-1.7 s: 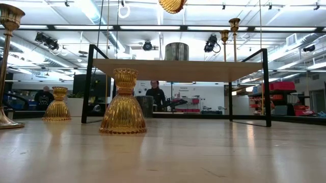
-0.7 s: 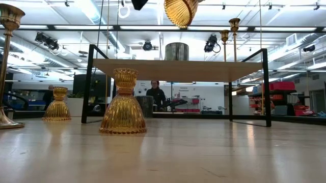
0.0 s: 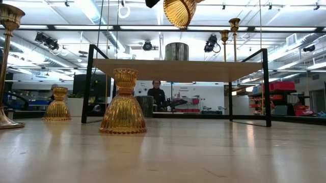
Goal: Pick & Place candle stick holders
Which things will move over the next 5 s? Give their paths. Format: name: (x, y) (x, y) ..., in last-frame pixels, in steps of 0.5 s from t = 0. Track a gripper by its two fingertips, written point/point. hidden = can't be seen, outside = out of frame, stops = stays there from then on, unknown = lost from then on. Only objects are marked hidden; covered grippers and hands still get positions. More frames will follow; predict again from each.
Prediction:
amber ribbed glass candle holder: (183, 8) (183, 7) (182, 7) (178, 5) (175, 4) (175, 3) (175, 2) (175, 3) (175, 3) (174, 3) (171, 1)
robot's left gripper: outside (182, 5)/outside (188, 8)/outside (190, 9)/outside (190, 8)/outside (191, 4)/outside outside outside outside outside outside

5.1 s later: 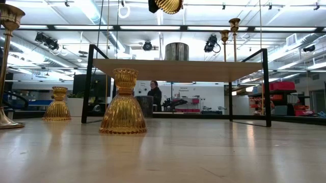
amber ribbed glass candle holder: (170, 0) (156, 0) (149, 11) (142, 21) (139, 42) (137, 51) (136, 53) (136, 55) (135, 56) stops
robot's left gripper: outside outside outside (153, 22)/(155, 16) (149, 42)/(150, 37) (145, 50)/(147, 46) (144, 51)/(146, 48) (144, 57)/(146, 53) (142, 59)/(144, 55) (140, 62)/(143, 57) (138, 59)/(143, 52)

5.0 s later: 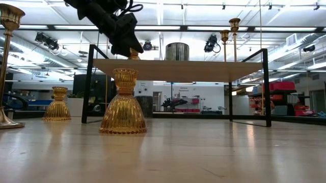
amber ribbed glass candle holder: (133, 57) (134, 57) (134, 57) (134, 57) (134, 57) (133, 57) (128, 57) (127, 58) (127, 58) (126, 58) (122, 58)
robot's left gripper: (138, 59)/(143, 52) (145, 39)/(149, 30) (149, 28)/(151, 25) (150, 27)/(150, 27) (148, 30)/(148, 30) (148, 43)/(148, 43) (139, 49)/(139, 49) (134, 52)/(134, 52) (139, 49)/(139, 49) stops

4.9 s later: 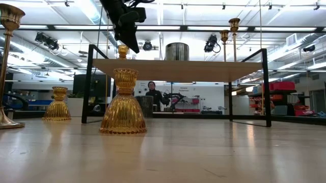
robot's left gripper: (138, 52)/(138, 52) (149, 30)/(149, 30) (152, 6)/(152, 6) (131, 5)/(131, 5) (110, 3)/(110, 3) outside outside (108, 1)/(107, 1) (109, 4)/(109, 3) stops

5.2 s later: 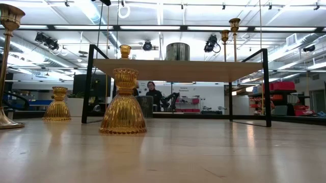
robot's left gripper: (110, 6)/(109, 5) (94, 19)/(93, 16) (87, 24)/(86, 17) (83, 25)/(82, 17) (77, 34)/(73, 27) (63, 64)/(58, 61) (59, 72)/(63, 70) (61, 79)/(65, 78) (59, 90)/(63, 89) (56, 92)/(60, 92) (57, 92)/(59, 92)

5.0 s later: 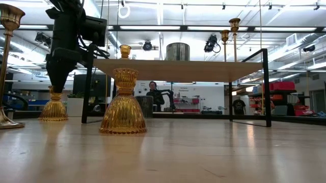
amber ribbed glass candle holder: (54, 104) (57, 99) (59, 94) (62, 88) (74, 59) (87, 39) (99, 32) (109, 37) (119, 42) (123, 44) (123, 44)
robot's left gripper: (57, 92)/(59, 92) (57, 92)/(58, 92) (57, 91)/(57, 91) (63, 73)/(64, 73) (71, 44)/(71, 43) (85, 25)/(85, 24) (100, 12)/(100, 11) (120, 17)/(120, 16) (121, 31)/(121, 30) stops

